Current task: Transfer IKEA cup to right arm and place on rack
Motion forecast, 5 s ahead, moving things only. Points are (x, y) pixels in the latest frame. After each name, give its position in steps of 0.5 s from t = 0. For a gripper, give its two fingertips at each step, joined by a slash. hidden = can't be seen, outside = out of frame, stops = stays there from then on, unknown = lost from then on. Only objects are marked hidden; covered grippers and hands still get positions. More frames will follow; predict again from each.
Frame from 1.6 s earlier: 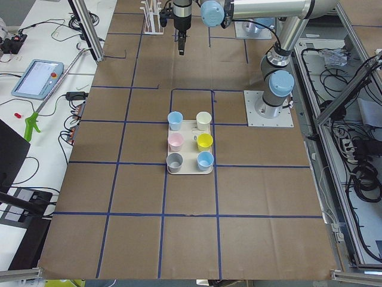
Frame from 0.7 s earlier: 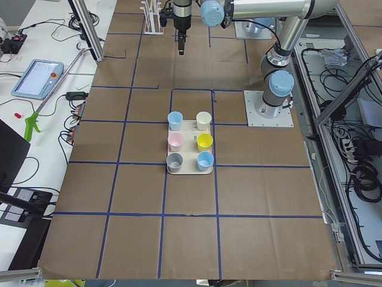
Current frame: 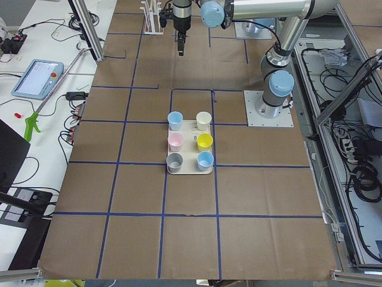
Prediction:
light blue cup: (175, 120) (175, 120) (175, 120) (175, 120) (175, 120) (175, 121) (175, 121) (174, 121) (168, 115) (161, 109) (153, 81)
robot's left gripper: (181, 56)/(183, 44) (177, 66)/(179, 53) (173, 82)/(176, 68) (169, 95)/(172, 81) (168, 107)/(170, 93) (173, 117)/(175, 104) (177, 121)/(178, 108) (176, 120)/(177, 111) (174, 115)/(174, 115) (164, 104)/(165, 104) (154, 78)/(154, 77)
robot's right gripper: outside outside outside (180, 1)/outside (177, 5)/(176, 0) (177, 7)/(176, 3) (179, 8)/(178, 8) (180, 3)/(178, 8) outside/(176, 7) outside/(176, 7) outside/(176, 3)

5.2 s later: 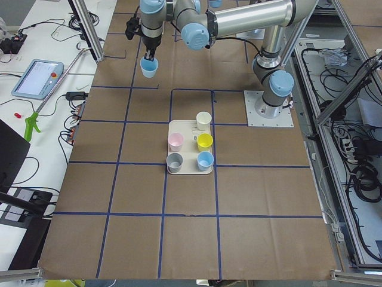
light blue cup: (149, 68) (153, 53) (156, 38) (160, 23) (163, 19) (166, 16) stops
robot's left gripper: (152, 63)/(152, 63) (149, 28)/(149, 28) (153, 19)/(153, 19) (164, 18)/(164, 18) (172, 13)/(173, 13) stops
robot's right gripper: outside/(176, 3) outside/(176, 5) outside/(175, 4) outside/(175, 4) outside/(175, 10) outside/(177, 15) (167, 1)/(174, 16) (164, 5)/(172, 20) (161, 8)/(169, 22) stops

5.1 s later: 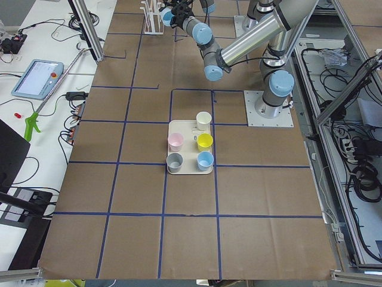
light blue cup: (168, 17) (168, 16) (164, 13) (159, 9) (156, 7) hidden hidden hidden hidden (141, 2) (143, 10)
robot's left gripper: (175, 13)/(175, 13) (172, 15)/(176, 11) (165, 22)/(177, 10) (157, 33)/(167, 19) (142, 46)/(147, 30) (147, 46)/(148, 32) (169, 51)/(168, 39) (177, 62)/(177, 49) (196, 91)/(196, 76) (202, 104)/(201, 89) (204, 115)/(203, 101)
robot's right gripper: (160, 11)/(166, 22) (160, 12)/(166, 22) (160, 11)/(165, 22) (155, 6)/(160, 17) outside/(150, 7) outside outside outside outside outside (136, 2)/outside

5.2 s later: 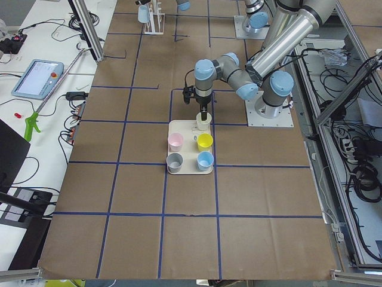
cream cup: (204, 120) (204, 121) (201, 121) (196, 121) (178, 108) (156, 89) (142, 51) (139, 27) (150, 25) (157, 21) (161, 19)
robot's left gripper: (204, 119)/(203, 106) (202, 122)/(202, 109) (200, 119)/(200, 114) (196, 116)/(196, 116) (183, 104)/(183, 104) (157, 81)/(157, 81) (137, 41)/(137, 40) (145, 20)/(145, 20) (157, 21)/(157, 21) (163, 16)/(163, 16) (166, 15)/(166, 15)
robot's right gripper: (137, 2)/outside (136, 0)/outside outside outside outside outside outside/(160, 4) outside/(162, 6) outside/(163, 8) outside/(165, 11) (159, 2)/(167, 17)

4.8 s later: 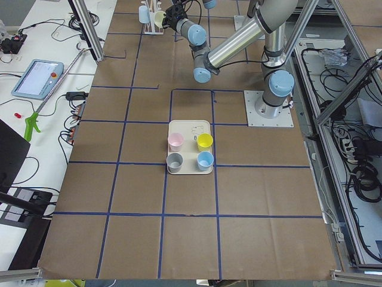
robot's left gripper: (165, 15)/(165, 15) (166, 15)/(166, 15) (166, 15)/(166, 15) (166, 15)/(166, 15) (166, 15)/(166, 15) (166, 15)/(166, 15) (166, 15)/(166, 15) (163, 16)/(166, 13) (158, 20)/(170, 11) (152, 26)/(165, 16) (144, 38)/(155, 25)
robot's right gripper: (158, 0)/(166, 15) (159, 5)/(168, 20) (156, 8)/(165, 22) (151, 9)/(161, 23) (150, 12)/(160, 26) (151, 14)/(161, 27) (151, 16)/(160, 28) stops

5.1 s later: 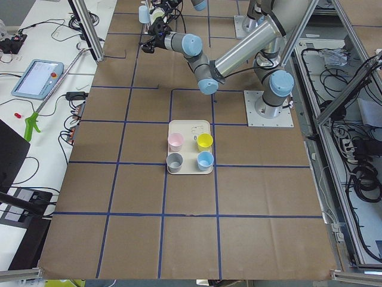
cream cup: (158, 15) hidden hidden hidden hidden hidden hidden hidden (144, 0) stops
robot's left gripper: (142, 41)/(152, 27) (135, 50)/(139, 34) (156, 50)/(157, 36) (177, 53)/(177, 40) (180, 52)/(180, 40) (180, 52)/(179, 40) stops
robot's right gripper: (151, 16)/(158, 25) (146, 7)/(153, 17) outside/(148, 2) outside outside outside outside outside outside outside outside

